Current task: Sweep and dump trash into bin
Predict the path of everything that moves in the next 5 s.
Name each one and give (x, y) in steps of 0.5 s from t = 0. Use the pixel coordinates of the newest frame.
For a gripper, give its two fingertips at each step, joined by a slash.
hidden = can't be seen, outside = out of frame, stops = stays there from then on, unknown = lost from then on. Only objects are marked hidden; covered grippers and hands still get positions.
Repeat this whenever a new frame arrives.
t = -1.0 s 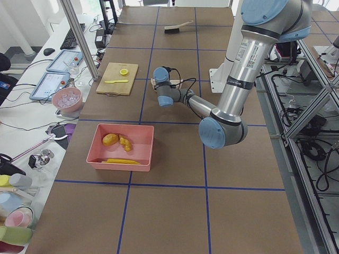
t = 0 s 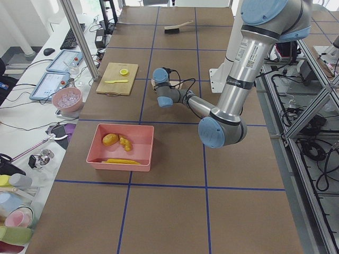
robot's left gripper: (164, 92)/(168, 92) (163, 93)/(169, 93) (162, 92)/(171, 92) (159, 90)/(172, 90) (143, 95)/(157, 92) (128, 117)/(142, 112) (132, 162)/(143, 149) (147, 187)/(151, 167) (154, 192)/(155, 172) (155, 198)/(157, 177) (153, 195)/(156, 174)

